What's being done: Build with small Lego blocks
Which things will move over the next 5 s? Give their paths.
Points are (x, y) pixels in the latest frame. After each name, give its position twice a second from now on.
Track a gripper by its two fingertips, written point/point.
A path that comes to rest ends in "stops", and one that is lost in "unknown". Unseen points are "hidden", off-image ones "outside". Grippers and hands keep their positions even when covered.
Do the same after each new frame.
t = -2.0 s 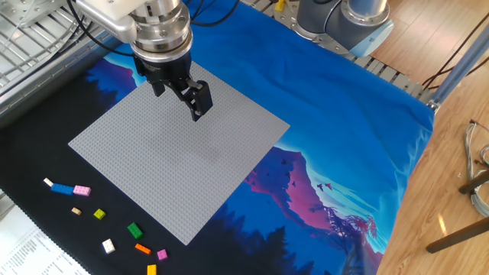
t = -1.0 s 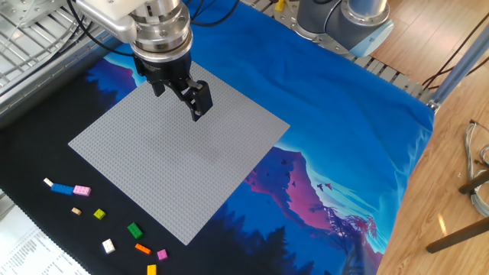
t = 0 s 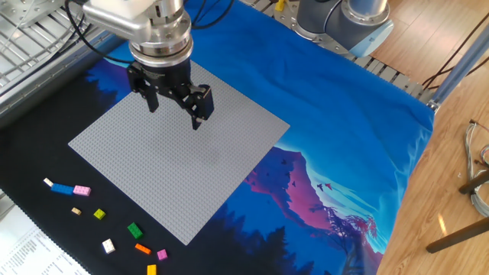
gripper: (195, 123)/(156, 107) (175, 115)/(135, 104) (157, 108)/(110, 104) (152, 111)/(105, 109) (152, 114)/(104, 110) (159, 116)/(112, 115) (149, 108)/(105, 117) (135, 117)/(94, 131) (128, 126)/(87, 138) (130, 132)/(88, 141) (124, 128)/(86, 141)

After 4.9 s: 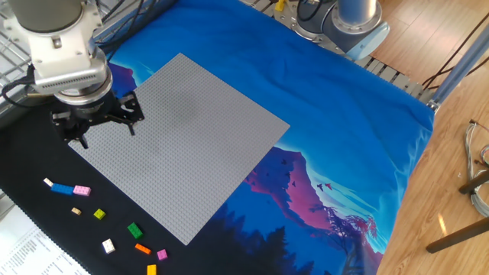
gripper: (129, 133)/(91, 143) (110, 122)/(73, 139) (82, 119)/(50, 140) (71, 131)/(42, 151) (79, 146)/(49, 166) (85, 154)/(56, 174) (88, 156)/(60, 175) (92, 154)/(65, 174) (92, 152)/(62, 169) (87, 153)/(56, 166) (86, 152)/(54, 165)

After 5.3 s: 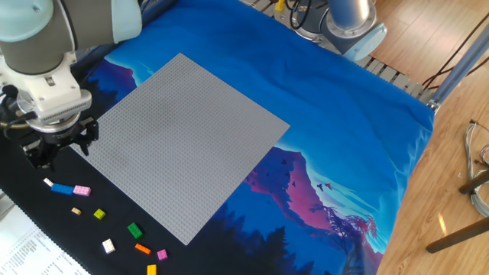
gripper: (85, 153)/(54, 168) (85, 160)/(54, 176) (85, 158)/(55, 177) (83, 161)/(54, 182) (78, 167)/(55, 188) (79, 171)/(56, 192) (75, 173)/(53, 193) (77, 173)/(56, 193) (78, 171)/(58, 192) stops

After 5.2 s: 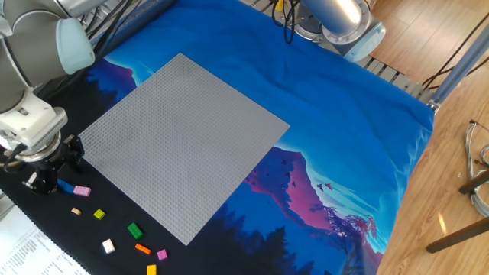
blue Lego brick: (65, 186) (68, 181) (70, 179) (70, 179) (69, 180) (69, 180) (69, 180) (69, 180) (69, 180) (70, 177) (71, 173)
gripper: (77, 174)/(62, 190) (76, 172)/(64, 184) (76, 168)/(64, 180) (74, 170)/(61, 182) (70, 174)/(58, 185) (72, 174)/(59, 185) (73, 175)/(63, 184) (73, 176)/(64, 184) (72, 177)/(65, 182) (72, 176)/(66, 181) (75, 171)/(68, 177)

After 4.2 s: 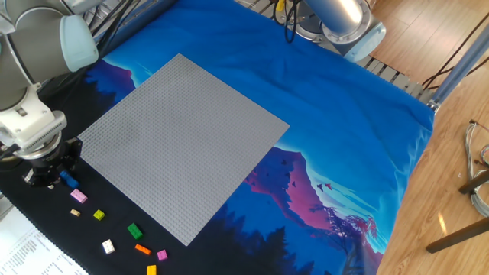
blue Lego brick: (69, 180) (70, 176) (72, 173) (79, 169) (87, 164) (90, 163) (90, 163) (90, 160) (93, 150) stops
gripper: (72, 177)/(65, 182) (73, 175)/(66, 180) (75, 170)/(68, 176) (81, 164)/(73, 170) (90, 161)/(82, 167) (93, 160)/(86, 165) (87, 158)/(81, 163) (87, 160)/(80, 165) (96, 148)/(87, 155) (103, 140)/(94, 146) (103, 142)/(95, 148)

